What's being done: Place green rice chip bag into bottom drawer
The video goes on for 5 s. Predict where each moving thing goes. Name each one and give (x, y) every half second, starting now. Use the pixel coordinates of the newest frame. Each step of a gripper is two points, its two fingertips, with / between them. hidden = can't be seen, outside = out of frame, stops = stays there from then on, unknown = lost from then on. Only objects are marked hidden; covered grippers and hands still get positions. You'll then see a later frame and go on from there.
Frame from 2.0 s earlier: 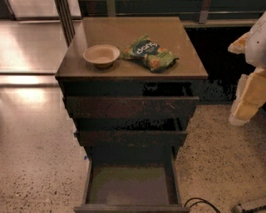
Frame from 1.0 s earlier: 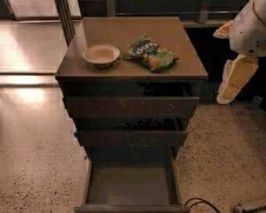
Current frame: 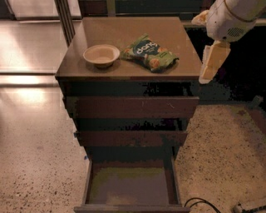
robot gripper with yellow fingers: (192, 22)/(203, 82) (179, 19)/(193, 76) (164, 22)/(181, 73) (153, 27)/(171, 72) (151, 31)/(167, 74) (148, 34)/(163, 77) (145, 41)/(160, 81) (146, 47)/(157, 78) (146, 52)/(153, 72) (146, 54)/(152, 68) (145, 56)/(150, 64)

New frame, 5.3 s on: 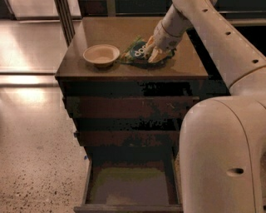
green rice chip bag: (148, 52) (149, 50) (150, 41) (151, 39) (153, 45) (155, 54) (153, 60) (148, 69) (146, 90) (146, 116) (147, 139)
robot gripper with yellow fingers: (145, 57)/(149, 62) (147, 44)/(150, 48) (148, 31)/(151, 34) (152, 28)/(155, 31) (155, 32)/(158, 35) (156, 41)/(159, 44) (154, 47)/(156, 50) (150, 55)/(153, 58) (152, 79)/(155, 82) (153, 107)/(155, 111) (154, 133)/(156, 136)

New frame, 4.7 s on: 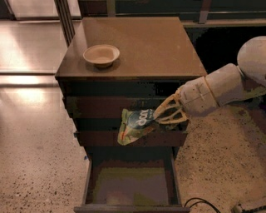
green rice chip bag: (146, 124) (146, 139) (144, 139) (138, 145) (133, 153) (130, 160) (129, 162) (131, 172) (132, 180) (132, 183) (133, 187)
robot gripper with yellow fingers: (153, 117)/(155, 120) (153, 133)/(155, 136) (152, 134)/(153, 138) (147, 144)/(148, 147) (142, 152)/(142, 155) (138, 159)/(139, 162) (138, 162)/(138, 165) (138, 173)/(138, 176) (137, 181)/(137, 184) (136, 184)/(137, 187) (136, 187)/(137, 190)

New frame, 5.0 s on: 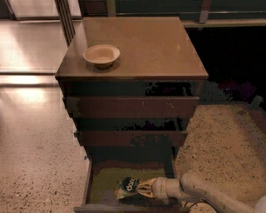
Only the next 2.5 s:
green rice chip bag: (133, 187) (136, 184) (138, 182) (138, 182) (139, 183) (139, 184)
robot gripper with yellow fingers: (136, 187)/(137, 190) (139, 185)/(140, 187) (141, 183)/(141, 186) (141, 183)/(141, 186) (141, 177)/(144, 193) (142, 170)/(147, 201)

